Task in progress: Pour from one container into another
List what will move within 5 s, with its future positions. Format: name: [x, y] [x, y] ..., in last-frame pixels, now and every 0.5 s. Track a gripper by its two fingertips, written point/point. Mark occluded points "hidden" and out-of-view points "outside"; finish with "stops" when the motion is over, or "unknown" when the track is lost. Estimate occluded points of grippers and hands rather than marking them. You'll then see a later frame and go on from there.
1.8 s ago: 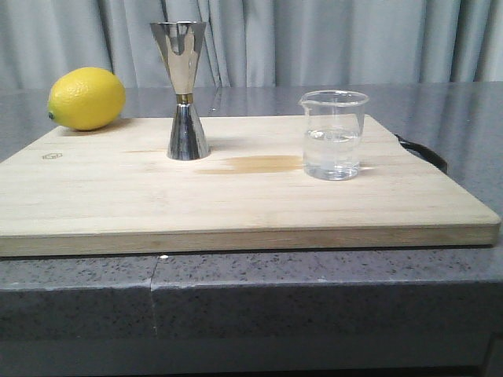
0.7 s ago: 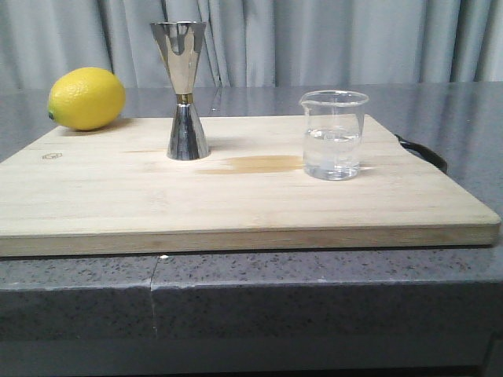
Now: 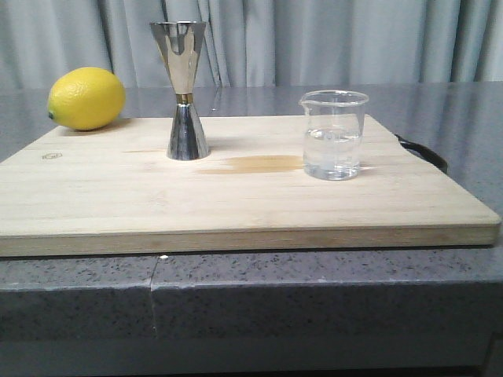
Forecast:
steel double-cone jigger: [183, 90] [183, 90] [183, 90] [183, 90] [183, 90] [183, 90] [183, 90] [183, 85] [185, 60] [189, 4] [188, 4]
robot's left gripper: outside outside outside outside [64, 61]/[79, 57] [132, 93]/[149, 95] [178, 107]/[195, 109] [201, 105]/[209, 107] [206, 72]/[210, 70] outside outside
robot's right gripper: outside outside outside outside outside outside outside outside outside [389, 129]/[438, 120] [345, 130]/[391, 119]

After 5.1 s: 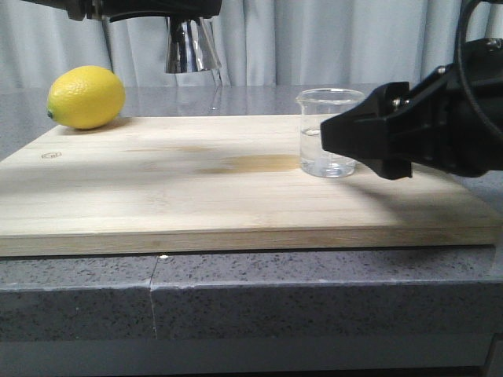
steel double-cone jigger: [188, 4] [188, 4] [188, 4] [185, 9] [190, 16] [197, 17] [199, 17] [208, 16] [212, 19] stops
small clear glass beaker: [329, 133] [319, 133] [319, 133] [325, 60] hidden hidden hidden hidden hidden hidden hidden
robot's left gripper: outside outside outside [206, 2]/outside [212, 27]/[215, 23] [225, 28]/[227, 24] [226, 26]/[227, 21] [230, 17]/[230, 11] [241, 27]/[243, 22] stops
robot's right gripper: [339, 125]/[384, 114] [297, 134]/[340, 120] [286, 135]/[324, 123] [285, 112]/[316, 101] outside outside outside outside outside outside outside

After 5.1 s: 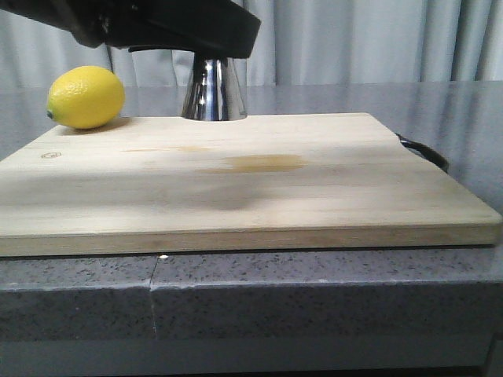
robot's right gripper: outside outside outside outside outside outside outside outside outside outside [325, 52]/[348, 46]

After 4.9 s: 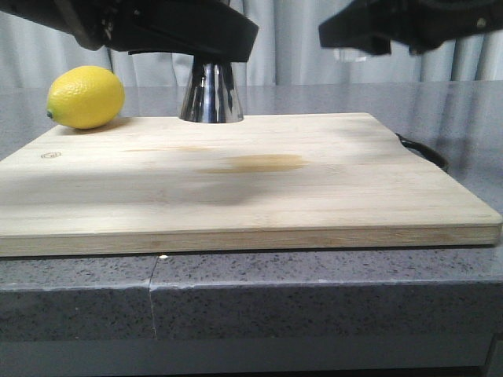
steel double-cone jigger: [211, 24] [210, 25] [210, 26] [209, 27] [209, 27] [208, 30] [189, 26] [161, 31] [160, 63] [163, 68] [165, 70]
small clear glass beaker: [351, 30] [340, 57] [328, 84] [319, 106] stops
robot's left gripper: [239, 35]/[241, 31] [238, 38]/[240, 34] [238, 38]/[240, 35] [238, 38]/[240, 35] [238, 38]/[240, 35] [238, 39]/[240, 35] [226, 42]/[229, 40] [169, 35]/[173, 34] [182, 79]/[185, 79] [188, 85]/[191, 85] [188, 84]/[191, 85]
robot's right gripper: [334, 38]/[358, 31] [306, 103]/[327, 96] [302, 112]/[322, 105] [299, 111]/[321, 105] [294, 106]/[326, 98] [288, 71]/[323, 67] outside outside outside stops

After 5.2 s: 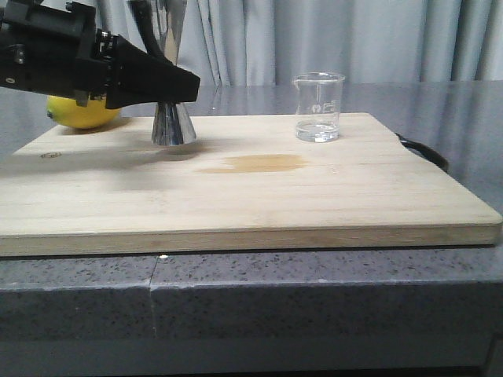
steel double-cone jigger: [165, 70] [165, 74] [164, 82] [163, 86] [162, 88] [165, 89] stops
robot's left gripper: [188, 84]/[191, 85] [188, 87]/[191, 88] [187, 95]/[189, 96] [185, 99]/[188, 101] [184, 103]/[187, 104] [191, 106]/[194, 106] [191, 106]/[194, 106] [190, 113]/[197, 115] [169, 110]/[175, 109] [112, 81]/[117, 76] outside

